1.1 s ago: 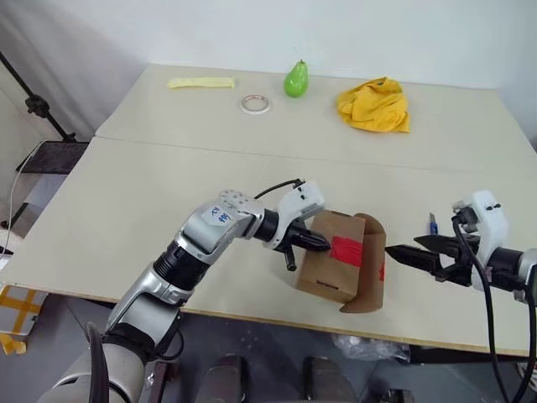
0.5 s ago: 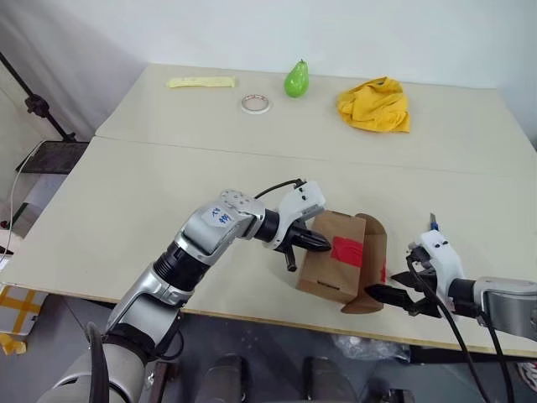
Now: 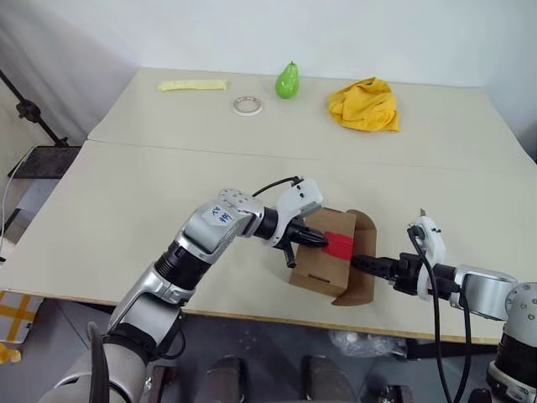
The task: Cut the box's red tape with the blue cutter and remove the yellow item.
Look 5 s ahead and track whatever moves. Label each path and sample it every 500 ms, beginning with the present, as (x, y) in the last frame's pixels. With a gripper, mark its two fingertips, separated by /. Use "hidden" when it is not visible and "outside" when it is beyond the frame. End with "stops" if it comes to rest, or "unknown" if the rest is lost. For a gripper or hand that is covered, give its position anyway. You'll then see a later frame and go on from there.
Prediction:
cardboard box with red tape: (336, 256) (339, 259) (351, 257) (374, 249) (376, 238) (371, 234) (369, 230) (371, 237) (367, 235) (366, 236) (358, 249)
left gripper: (328, 243)/(326, 240) (332, 246)/(331, 243) (335, 243)/(333, 239) (333, 238)/(331, 234) (331, 241)/(329, 238) (333, 233)/(331, 229) (331, 238)/(329, 235) (341, 221)/(340, 217) (356, 232)/(354, 229) (330, 240)/(328, 236) (297, 253)/(296, 249)
right gripper: (351, 263)/(353, 259) (358, 264)/(362, 262) (373, 261)/(378, 259) (400, 246)/(404, 244) (396, 228)/(401, 226) (387, 222)/(391, 219) (380, 213)/(384, 210) (386, 222)/(391, 217) (382, 221)/(387, 216) (390, 226)/(395, 220) (397, 246)/(400, 244)

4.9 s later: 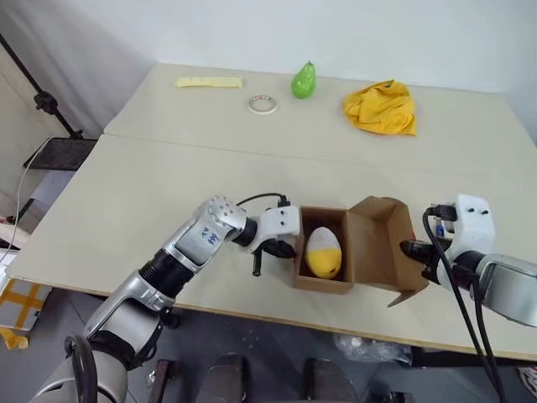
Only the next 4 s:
cardboard box with red tape: (359, 249) (354, 247) (382, 244) (384, 246) (386, 246) (384, 247) (383, 247) stops
yellow and white plush egg: (323, 253) (321, 246) (340, 248) (340, 248) (341, 249) (345, 235) (331, 205) (267, 190) (216, 178)
left gripper: (296, 254)/(295, 250) (300, 249)/(299, 245) (307, 245)/(303, 226) (317, 209)/(305, 178) (339, 268)/(347, 233) (344, 241)/(351, 219) (334, 207)/(332, 190) (277, 196)/(264, 175) (236, 186)/(215, 160)
right gripper: (400, 245)/(404, 243) (383, 252)/(387, 249) (395, 243)/(401, 241) (445, 227)/(487, 210) (413, 270)/(450, 232) (419, 275)/(459, 237) (426, 267)/(463, 230) (425, 248)/(455, 211) (426, 235)/(450, 198)

